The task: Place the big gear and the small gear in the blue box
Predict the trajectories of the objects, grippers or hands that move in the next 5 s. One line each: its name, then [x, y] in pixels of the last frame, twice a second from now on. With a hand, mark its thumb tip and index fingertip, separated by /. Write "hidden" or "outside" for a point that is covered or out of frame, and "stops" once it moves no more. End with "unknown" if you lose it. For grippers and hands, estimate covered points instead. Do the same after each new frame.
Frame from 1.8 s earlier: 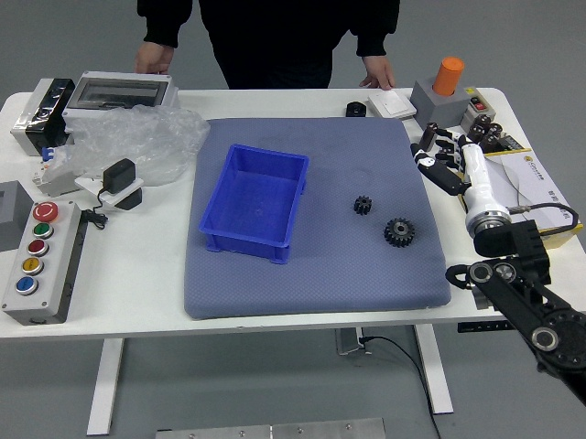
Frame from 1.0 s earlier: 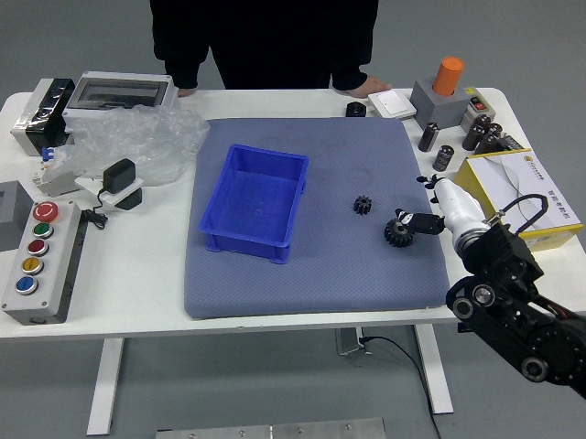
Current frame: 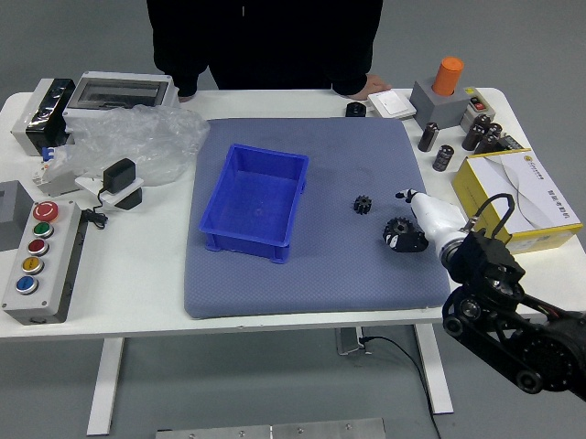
big black gear: [399, 232] [399, 232] [399, 232] [399, 232] [399, 232] [398, 219] [389, 187] [350, 164] [301, 159] [259, 174] [247, 186]
white and black robot hand: [387, 238]/[396, 196] [389, 242]/[396, 199] [389, 244]/[396, 205] [390, 245]/[397, 212] [391, 244]/[398, 216] [391, 232]/[397, 203] [382, 202]/[389, 170] [344, 182]/[349, 148] [296, 179]/[298, 142] [255, 193]/[256, 155] [242, 204]/[245, 167]
human hand on the left: [194, 95]/[182, 101] [194, 95]/[182, 101] [194, 95]/[182, 101] [194, 95]/[182, 101] [194, 95]/[182, 101] [193, 92]/[182, 97] [219, 79]/[222, 81] [230, 81]/[238, 94] [218, 86]/[216, 101] [203, 89]/[181, 96] [209, 94]/[183, 102]

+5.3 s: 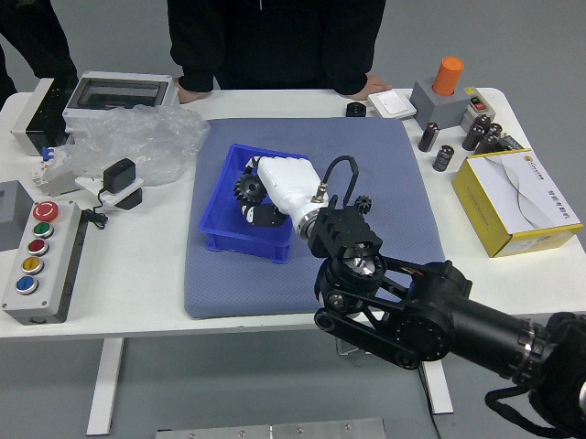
big black gear: [249, 190] [254, 198] [244, 220] [234, 230] stops
white and black robot hand: [244, 208]/[246, 171] [249, 214]/[251, 179] [241, 210]/[253, 165] [235, 196]/[257, 137] [290, 190]/[311, 146] [337, 201]/[356, 177] [347, 208]/[365, 187] [342, 209]/[358, 192] [348, 213]/[357, 195] [354, 216]/[356, 196] [354, 218]/[353, 196]

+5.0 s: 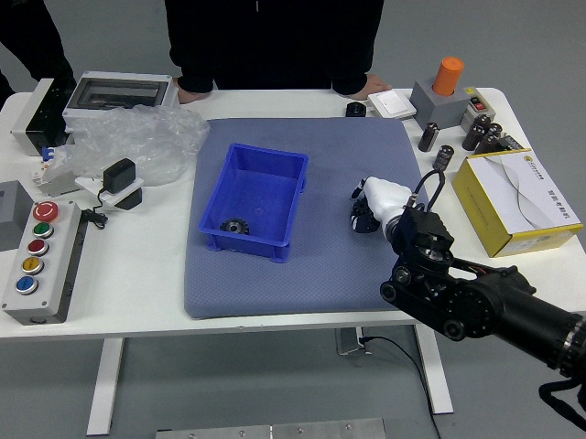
big black gear: [234, 230] [234, 230] [234, 230] [234, 230] [234, 230] [234, 230] [234, 230] [234, 230] [244, 228] [256, 225] [269, 223]
small black gear: [362, 207] [361, 205] [364, 191] [341, 159] [297, 148] [266, 170] [249, 204] [239, 201] [247, 202] [257, 204] [268, 205]
white and black robot hand: [354, 218]/[353, 196] [353, 214]/[354, 196] [358, 201]/[359, 182] [335, 171]/[334, 149] [292, 161]/[289, 137] [264, 173]/[266, 138] [250, 190]/[261, 138] [260, 169]/[284, 114] [280, 158]/[305, 106] [295, 155]/[318, 106] [309, 152]/[331, 105]
human hand on the left: [210, 94]/[183, 102] [210, 94]/[183, 102] [210, 94]/[183, 102] [210, 94]/[183, 102] [210, 94]/[183, 102] [204, 91]/[182, 99] [196, 87]/[179, 93] [192, 56]/[190, 61] [204, 53]/[209, 63] [207, 56]/[211, 65] [210, 58]/[213, 68]
human hand on the right: [355, 97]/[387, 90] [355, 97]/[387, 90] [355, 97]/[387, 90] [355, 97]/[387, 90] [355, 97]/[387, 90] [356, 94]/[388, 90] [359, 88]/[389, 90] [392, 80]/[408, 86] [399, 79]/[412, 85] stops

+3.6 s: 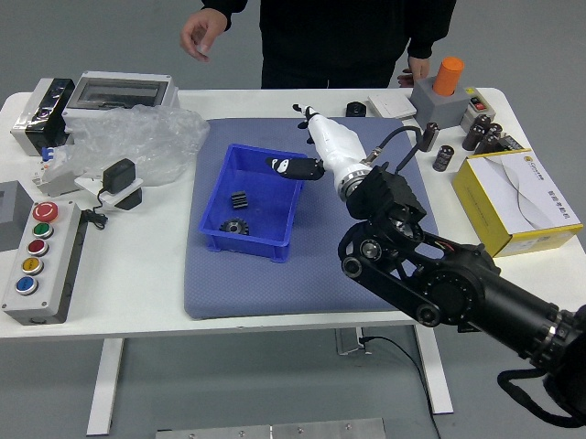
big black gear: [234, 230] [247, 227] [259, 225] [271, 223] [283, 220] [295, 218] [308, 216] [320, 213] [332, 211] [344, 209] [356, 206]
small black gear: [239, 200] [249, 202] [259, 204] [270, 206] [280, 208] [290, 209] [300, 211] [310, 213] [321, 215] [331, 217] [341, 219]
white and black robot hand: [268, 161]/[294, 107] [283, 158]/[307, 106] [298, 155]/[320, 106] [312, 151]/[334, 105] [327, 148]/[347, 104] [342, 145]/[360, 104] [356, 142]/[373, 103] [371, 139]/[387, 103] [385, 136]/[400, 102] [400, 132]/[413, 101] [415, 129]/[426, 101]
human hand on the left: [201, 51]/[207, 60] [204, 54]/[209, 63] [207, 56]/[212, 66] [210, 58]/[214, 69] [213, 61]/[216, 72] [216, 63]/[219, 74] [219, 66]/[221, 77] [222, 68]/[223, 80] [225, 70]/[226, 83] [227, 73]/[228, 86] [230, 75]/[230, 88]
human hand on the right: [399, 79]/[413, 85] [399, 79]/[412, 85] [399, 79]/[410, 85] [398, 79]/[409, 85] [398, 79]/[408, 85] [398, 79]/[407, 85] [398, 79]/[405, 85] [397, 79]/[404, 85] stops

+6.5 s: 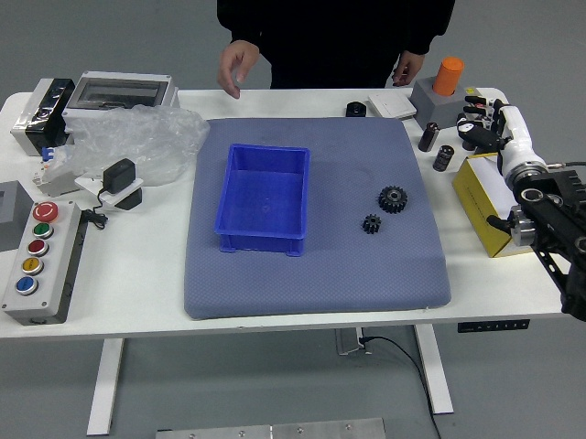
white and black robot hand: [459, 120]/[466, 99] [439, 139]/[440, 119] [428, 147]/[429, 131] [418, 150]/[426, 138] [410, 160]/[423, 143] [401, 170]/[413, 138] [394, 187]/[401, 147] [392, 203]/[395, 164] [389, 209]/[392, 172] [386, 211]/[389, 175] [385, 211]/[388, 179]
human hand on the left: [239, 82]/[237, 97] [204, 79]/[199, 83] [198, 88]/[183, 100] [203, 89]/[195, 108] [203, 89]/[202, 109] stops
human hand on the right: [396, 79]/[396, 85] [412, 77]/[420, 82] [408, 80]/[422, 84] [402, 87]/[420, 89] stops

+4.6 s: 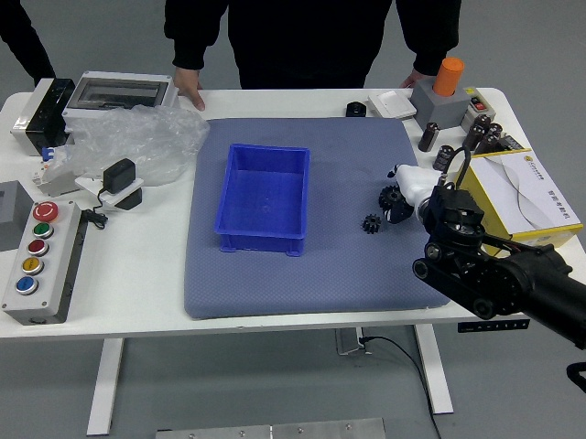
big black gear: [393, 199] [393, 199] [393, 201] [393, 201] [392, 198] [391, 177] [357, 155] [321, 138] [280, 150] [263, 177] [253, 202]
white and black robot hand: [385, 211]/[389, 176] [385, 211]/[387, 180] [383, 212]/[387, 187] [382, 209]/[388, 186] [381, 201]/[390, 182] [380, 181]/[392, 161] [348, 162]/[357, 137] [314, 149]/[320, 120] [272, 161]/[278, 131] [257, 170]/[267, 136] [266, 165]/[285, 124]

